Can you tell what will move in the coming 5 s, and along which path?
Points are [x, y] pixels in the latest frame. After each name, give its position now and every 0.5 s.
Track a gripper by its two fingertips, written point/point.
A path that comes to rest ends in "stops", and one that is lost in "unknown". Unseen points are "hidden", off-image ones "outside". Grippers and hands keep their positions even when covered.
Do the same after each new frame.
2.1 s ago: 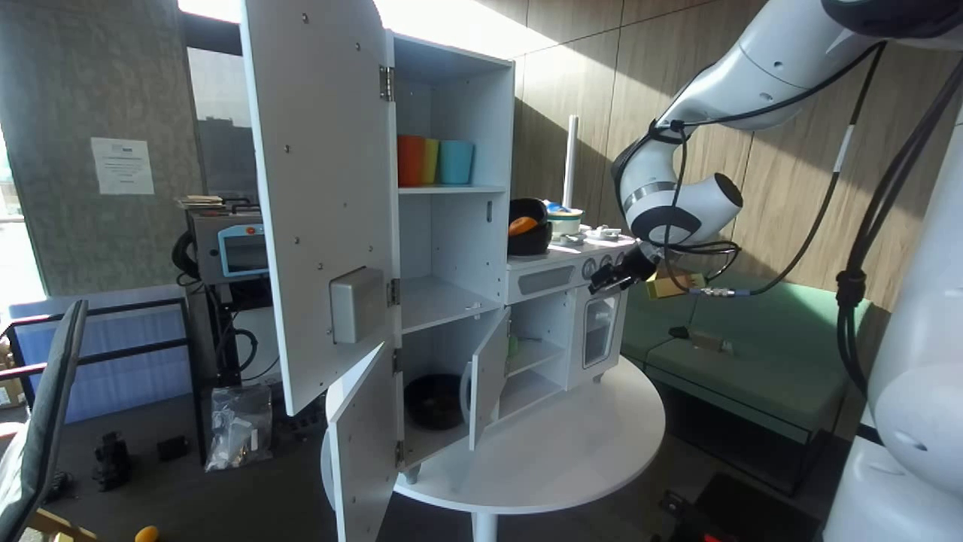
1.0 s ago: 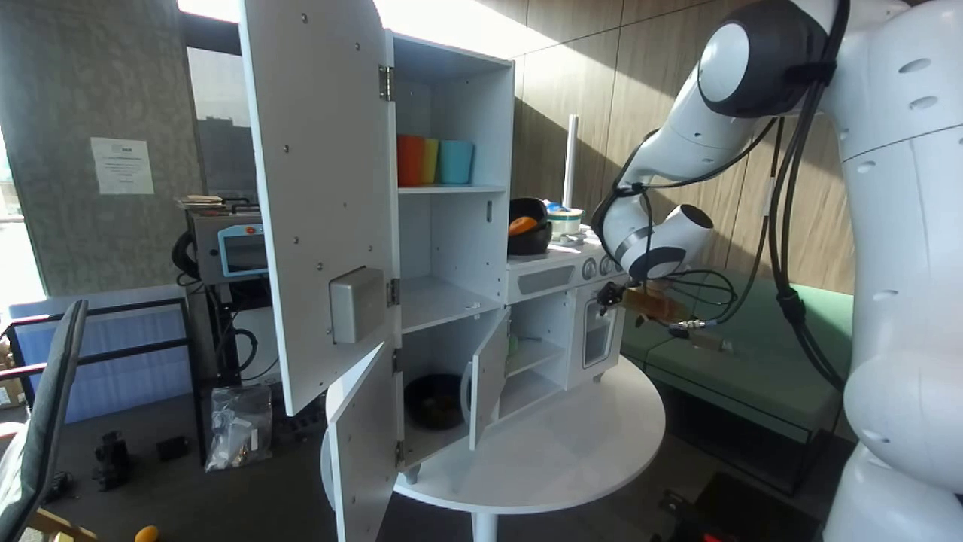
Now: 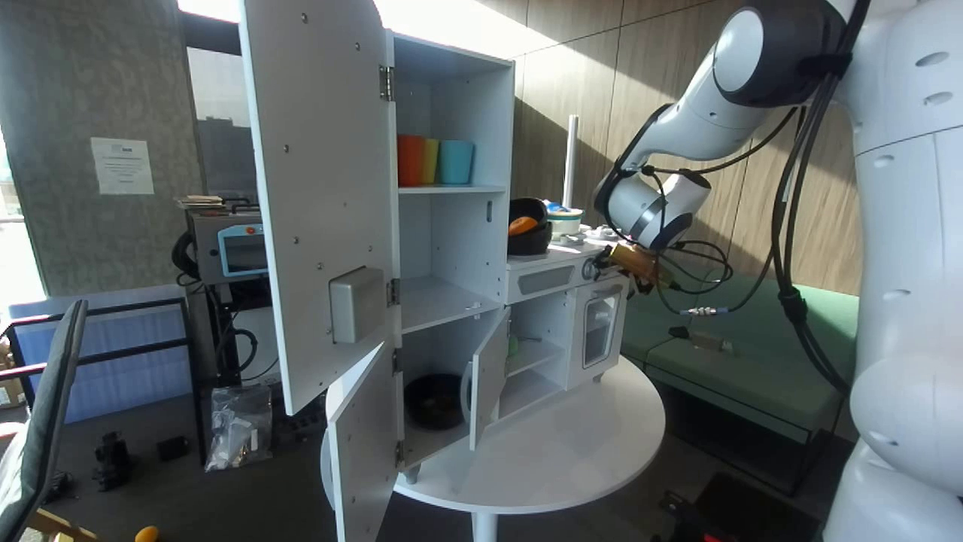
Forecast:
gripper: [628, 296]/[598, 279] [630, 297]/[600, 281] [632, 306]/[602, 290] [638, 305]/[608, 290] [654, 312]/[623, 298] [652, 302]/[621, 287] [633, 300]/[604, 285] [633, 305]/[604, 289] [644, 304]/[614, 289] [641, 305]/[611, 290] [635, 307]/[607, 289]

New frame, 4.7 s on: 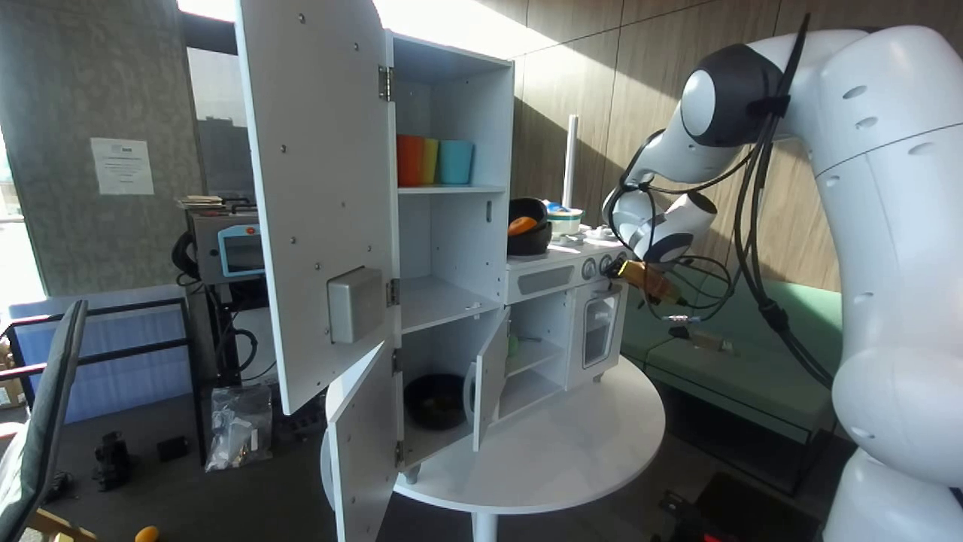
white toy oven door with window: [600, 328] [604, 333] [608, 337] [612, 341] [619, 342] [623, 343] stops
gripper: [639, 305]/[610, 289] [633, 310]/[606, 292] [635, 309]/[607, 293] [664, 309]/[633, 297] [674, 290]/[643, 277] [677, 282]/[646, 272] [650, 293]/[618, 288] [646, 289]/[612, 288] [646, 280]/[613, 281] [623, 283]/[591, 286] [621, 298]/[589, 302]

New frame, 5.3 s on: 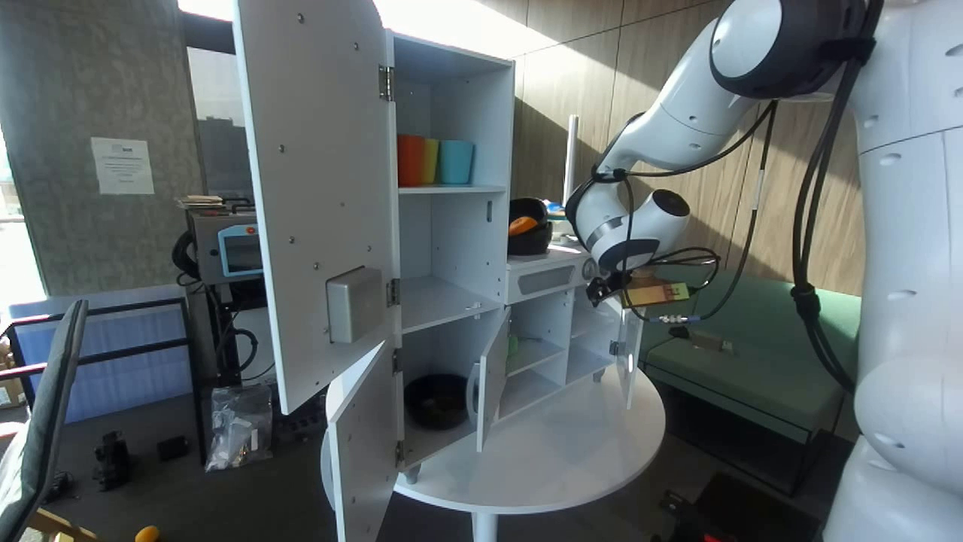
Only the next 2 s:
white toy oven door with window: [630, 345] [644, 344] stops
gripper: [629, 299]/[596, 304] [649, 293]/[616, 297] [664, 286]/[630, 290] [658, 287]/[624, 293] [659, 293]/[629, 299]

